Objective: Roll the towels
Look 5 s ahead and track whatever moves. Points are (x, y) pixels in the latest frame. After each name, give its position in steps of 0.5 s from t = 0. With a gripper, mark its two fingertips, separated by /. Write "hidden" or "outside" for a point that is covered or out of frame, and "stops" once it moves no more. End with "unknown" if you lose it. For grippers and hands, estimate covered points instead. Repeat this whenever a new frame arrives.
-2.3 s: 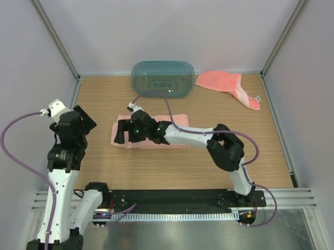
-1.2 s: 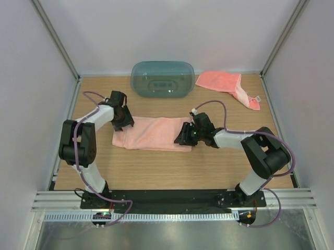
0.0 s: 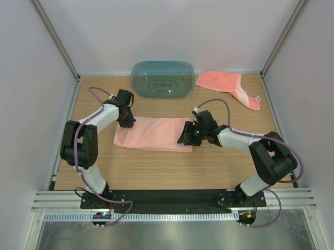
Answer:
light pink folded towel: (153, 134) (147, 132) (143, 132) (144, 133) (152, 136) (160, 141) stops
robot's left gripper: (131, 127)/(131, 127) (125, 115)/(125, 115) (108, 126)/(116, 125) (119, 128)/(128, 126) (126, 136)/(133, 135) (132, 123)/(138, 124) (163, 151)/(169, 153) (178, 169)/(181, 170) (173, 168)/(177, 170) (183, 181)/(187, 185) (178, 176)/(184, 183)
robot's right gripper: (178, 142)/(185, 143) (176, 138)/(185, 140) (174, 138)/(183, 140) (164, 120)/(170, 121) (176, 133)/(181, 135) (183, 150)/(189, 152) (194, 145)/(194, 145) (196, 151)/(196, 151) (196, 144)/(201, 146) (209, 134)/(218, 137) (211, 136)/(220, 140)

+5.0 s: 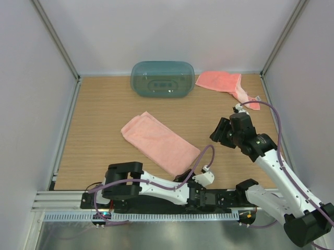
light pink folded towel: (160, 143) (159, 143) (158, 142) (157, 141) (155, 141) (156, 143) (157, 144) (154, 144) (152, 143) stops
robot's left gripper: (178, 177)/(184, 183) (174, 172)/(179, 177) (178, 175)/(179, 175) (172, 172)/(173, 172) (171, 171)/(172, 171) (173, 176)/(173, 176) (171, 172)/(172, 172) (158, 168)/(158, 168) (158, 165)/(158, 165) (155, 161)/(155, 161) (152, 161)/(155, 160)
robot's right gripper: (211, 136)/(220, 140) (210, 137)/(220, 141) (205, 142)/(216, 147) (190, 150)/(201, 158) (187, 153)/(191, 156) (185, 142)/(196, 147) (190, 130)/(203, 135) (189, 133)/(199, 136) (175, 147)/(176, 147) (171, 149)/(172, 149) (178, 144)/(179, 144)

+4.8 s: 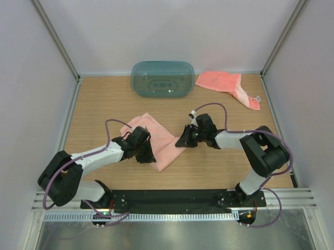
light pink folded towel: (152, 141) (152, 141) (149, 141) (148, 142) (148, 142) (154, 145) (165, 152) (167, 151) (165, 149) (163, 147) (161, 145)
robot's left gripper: (153, 161)/(155, 160) (139, 159)/(145, 158) (152, 154)/(159, 156) (150, 160)/(162, 165) (149, 166)/(160, 171) (156, 168)/(161, 171) (175, 172)/(178, 173) (176, 169)/(179, 168) (173, 168)/(174, 166) (172, 162)/(172, 160) (170, 160)/(170, 158)
robot's right gripper: (176, 145)/(177, 145) (177, 144)/(178, 144) (172, 148)/(172, 148) (173, 148)/(174, 148) (170, 142)/(180, 144) (183, 143)/(193, 146) (187, 144)/(199, 147) (189, 143)/(202, 147) (186, 147)/(197, 151) (183, 153)/(193, 157) (172, 150)/(180, 153)

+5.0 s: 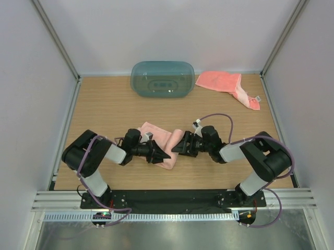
light pink folded towel: (161, 145) (160, 145) (160, 145) (161, 146) (162, 146) (165, 147) (165, 148) (168, 148) (169, 149) (170, 150) (176, 154)
robot's left gripper: (170, 160)/(170, 158) (167, 162)/(170, 156) (157, 157)/(166, 152) (145, 158)/(159, 156) (146, 155)/(157, 147) (153, 144)/(155, 130) (136, 136)/(146, 126) (124, 144)/(138, 137) (122, 144)/(137, 138) stops
robot's right gripper: (172, 150)/(179, 153) (173, 151)/(175, 152) (173, 148)/(176, 149) (176, 152)/(178, 152) (180, 156)/(183, 157) (184, 158)/(186, 159) (186, 159)/(189, 159) (182, 144)/(196, 145) (169, 150)/(181, 148) (184, 148)/(185, 148) (210, 174)/(228, 177)

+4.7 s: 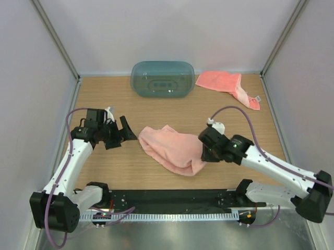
light pink folded towel: (173, 151) (179, 157) (180, 158) (180, 158) (180, 159) (188, 163) (191, 165) (190, 165) (180, 161) (165, 155) (165, 155)
robot's left gripper: (122, 145)/(136, 138) (126, 148)/(141, 144) (134, 143)/(148, 138) (138, 137)/(151, 132) (147, 137)/(158, 133) (151, 138)/(164, 136) (155, 146)/(170, 144) (174, 150)/(174, 150) (144, 146)/(145, 146) (123, 148)/(140, 145) (123, 154)/(138, 150)
robot's right gripper: (202, 157)/(206, 157) (205, 166)/(223, 169) (181, 160)/(198, 159) (191, 177)/(204, 174) (204, 175)/(204, 175) (212, 175)/(229, 178) (204, 168)/(224, 171) (207, 166)/(225, 173) (189, 152)/(206, 155) (184, 145)/(201, 145) (190, 164)/(204, 161)

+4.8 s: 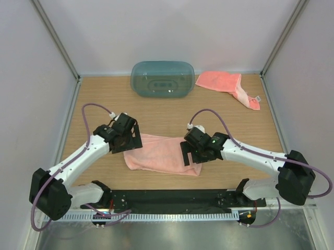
light pink folded towel: (165, 155) (165, 155) (171, 157) (176, 158) (177, 158) (178, 158) (178, 158) (178, 158) (179, 158) (179, 158) (175, 158)
robot's left gripper: (122, 150)/(139, 146) (134, 152)/(136, 152) (134, 141)/(145, 139) (135, 156)/(144, 154) (150, 138)/(150, 138) (158, 133)/(163, 132) (145, 128)/(156, 127) (144, 152)/(153, 151) (155, 153)/(155, 153) (148, 151)/(148, 151) (141, 153)/(141, 153)
robot's right gripper: (186, 163)/(204, 159) (196, 164)/(197, 163) (208, 161)/(208, 161) (210, 168)/(210, 168) (211, 168)/(211, 168) (208, 170)/(218, 172) (200, 162)/(217, 165) (199, 161)/(216, 163) (203, 157)/(219, 160) (203, 161)/(218, 166) (204, 161)/(216, 167)

